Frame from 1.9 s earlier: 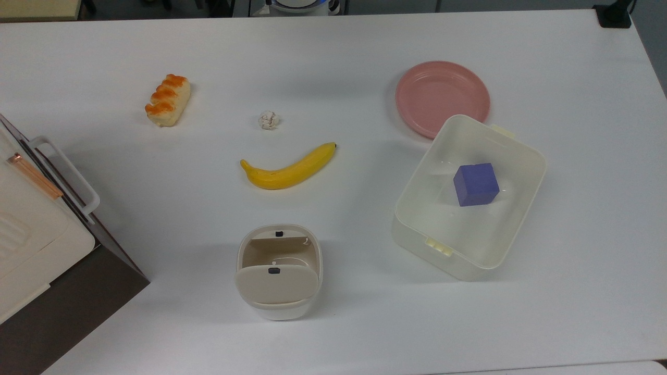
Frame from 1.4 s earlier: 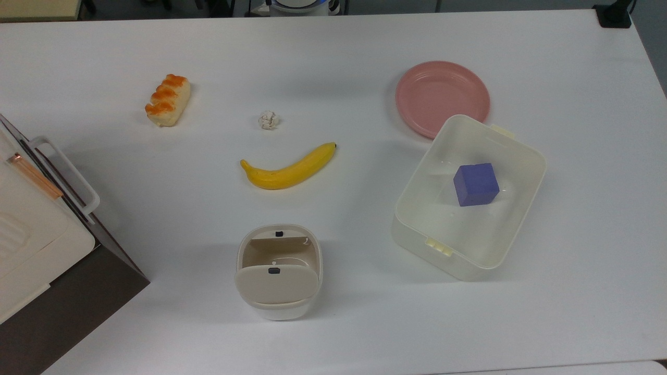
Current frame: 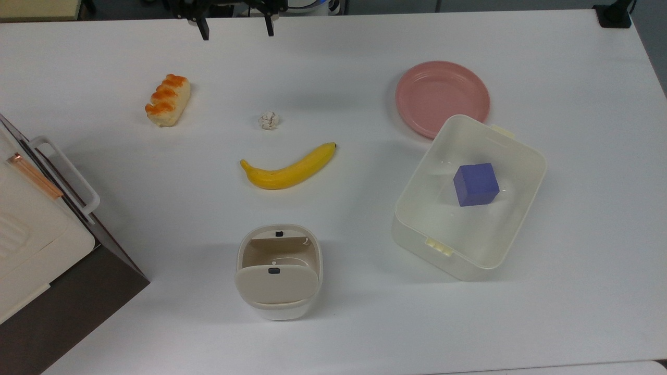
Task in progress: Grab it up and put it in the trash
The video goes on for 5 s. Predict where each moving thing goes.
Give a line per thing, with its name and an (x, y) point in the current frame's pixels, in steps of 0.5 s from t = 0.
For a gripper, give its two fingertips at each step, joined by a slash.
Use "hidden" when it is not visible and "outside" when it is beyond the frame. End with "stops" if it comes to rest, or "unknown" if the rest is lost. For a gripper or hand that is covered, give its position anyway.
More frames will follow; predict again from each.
crumpled white paper ball: (269, 121) (269, 121) (269, 121) (269, 121) (269, 121) (269, 121) (269, 121) (268, 121) (264, 120) (262, 122) (252, 129)
gripper: (209, 36)/(268, 32) (221, 52)/(275, 50) (234, 63)/(282, 61) (236, 83)/(281, 82) (241, 101)/(284, 99) (243, 112)/(285, 110) (243, 119)/(284, 116) (247, 125)/(282, 122) (257, 127)/(273, 126) (257, 128)/(272, 127) (246, 135)/(263, 135)

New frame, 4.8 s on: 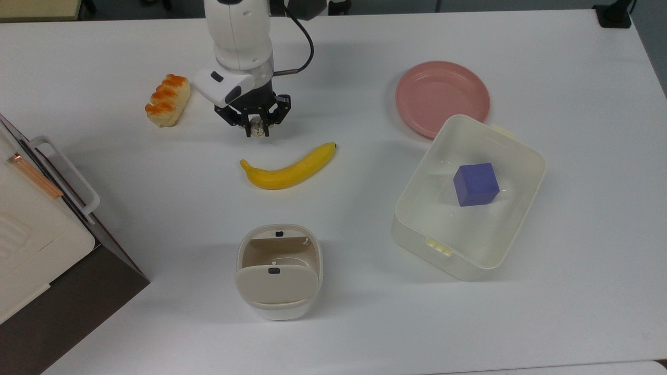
crumpled white paper ball: (256, 127) (243, 132) (231, 157) (242, 202) (258, 224) (270, 245) (276, 259) stops
gripper: (251, 134)/(266, 133) (235, 140)/(254, 140) (223, 166)/(243, 166) (238, 214)/(258, 213) (248, 234)/(269, 233) (261, 259)/(282, 257) (245, 256)/(302, 251) (234, 212)/(293, 211) (229, 117)/(289, 119) (229, 52)/(291, 54) (216, 9)/(278, 5)

